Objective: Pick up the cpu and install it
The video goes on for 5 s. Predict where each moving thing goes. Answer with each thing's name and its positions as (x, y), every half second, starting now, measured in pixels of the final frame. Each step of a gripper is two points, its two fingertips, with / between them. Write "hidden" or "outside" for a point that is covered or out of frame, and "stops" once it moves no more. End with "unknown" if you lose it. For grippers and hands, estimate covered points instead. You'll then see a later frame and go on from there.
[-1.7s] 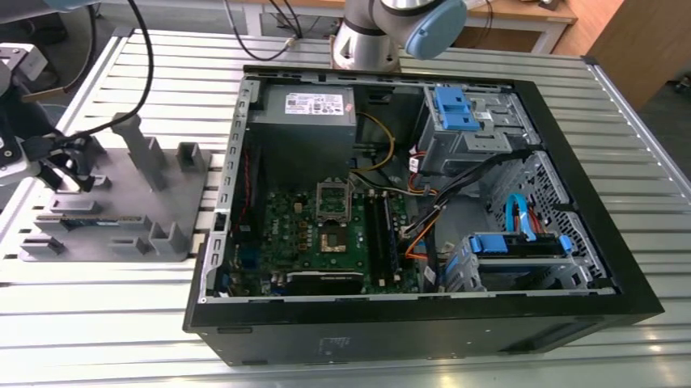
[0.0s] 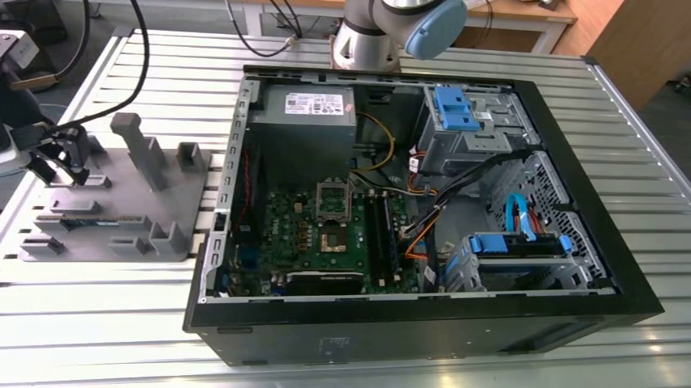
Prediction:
square silver CPU: (64, 179) (62, 177) (60, 175) (58, 173) (57, 172) (57, 172) (56, 171) (54, 170) stops
gripper: (88, 206)/(61, 207) (87, 205)/(60, 206) (85, 202)/(57, 203) (82, 199)/(55, 200) (82, 199)/(54, 200) (82, 199)/(54, 200) (81, 197)/(53, 198) (78, 195)/(50, 195) stops

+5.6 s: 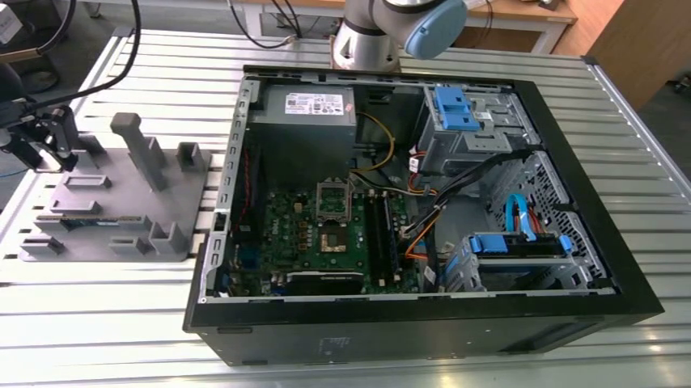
square silver CPU: (52, 166) (49, 163) (46, 160) (43, 156) (39, 152) (36, 148) (35, 147) stops
gripper: (76, 192)/(48, 193) (74, 190)/(46, 190) (72, 187)/(43, 187) (69, 183)/(39, 184) (66, 179)/(36, 180) (63, 176)/(33, 177) (62, 175)/(32, 176) stops

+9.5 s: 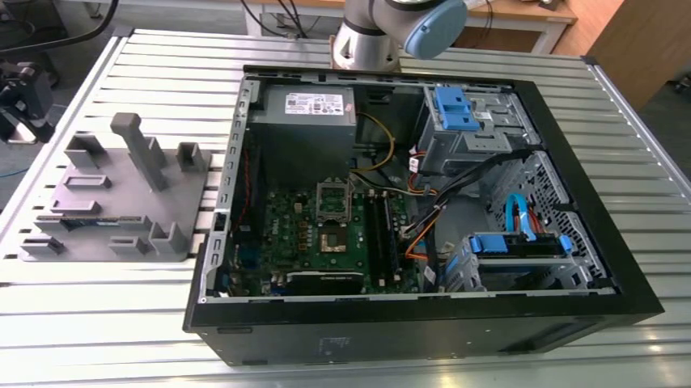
square silver CPU: (24, 135) (23, 134) (21, 133) (21, 133) (20, 131) (19, 130) (18, 129) (18, 129) (16, 127) (14, 125) (10, 120)
gripper: (53, 164)/(22, 165) (53, 163)/(22, 164) (52, 163)/(21, 164) (52, 162)/(21, 163) (51, 161)/(19, 162) (50, 160)/(19, 161) (50, 160)/(18, 160) (48, 158)/(17, 159) (48, 158)/(17, 159) (46, 156)/(15, 157) (42, 151)/(10, 151)

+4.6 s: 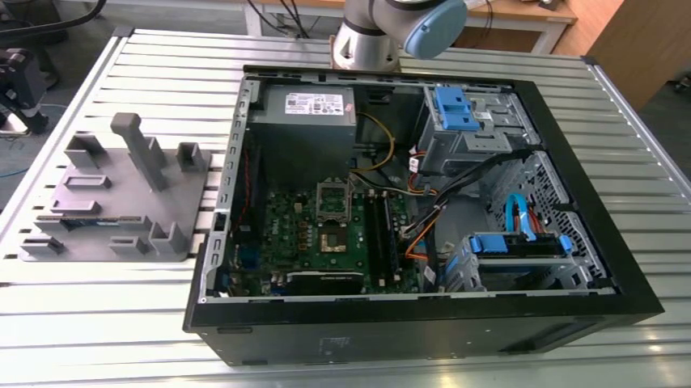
square silver CPU: (14, 125) (9, 119) (4, 113) (0, 106) hidden hidden hidden hidden hidden hidden (0, 86)
gripper: (46, 155)/(14, 156) (41, 149)/(9, 150) (35, 142)/(2, 143) (28, 134)/outside (22, 126)/outside (17, 120)/outside (13, 116)/outside (13, 116)/outside (16, 116)/outside (21, 116)/outside (26, 116)/outside

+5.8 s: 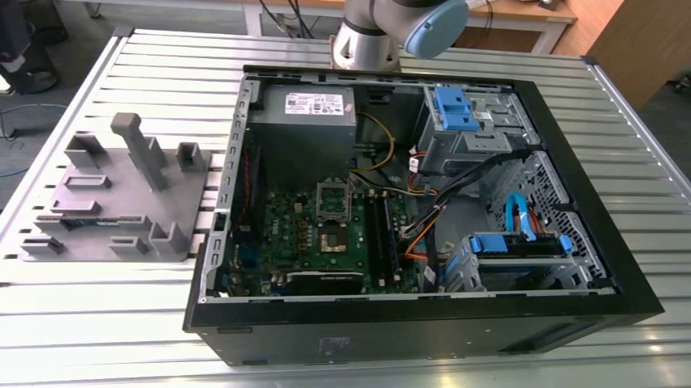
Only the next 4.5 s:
square silver CPU: (0, 85) (0, 85) (1, 85) (7, 85) (18, 85) (32, 85) (46, 85) (59, 86) (72, 86) (85, 86)
gripper: (32, 115)/outside (32, 115)/outside (34, 115)/outside (41, 115)/(6, 116) (55, 115)/(20, 116) (68, 115)/(33, 115) (76, 115)/(41, 115) (87, 114)/(52, 115) (100, 114)/(65, 115) (115, 114)/(80, 115)

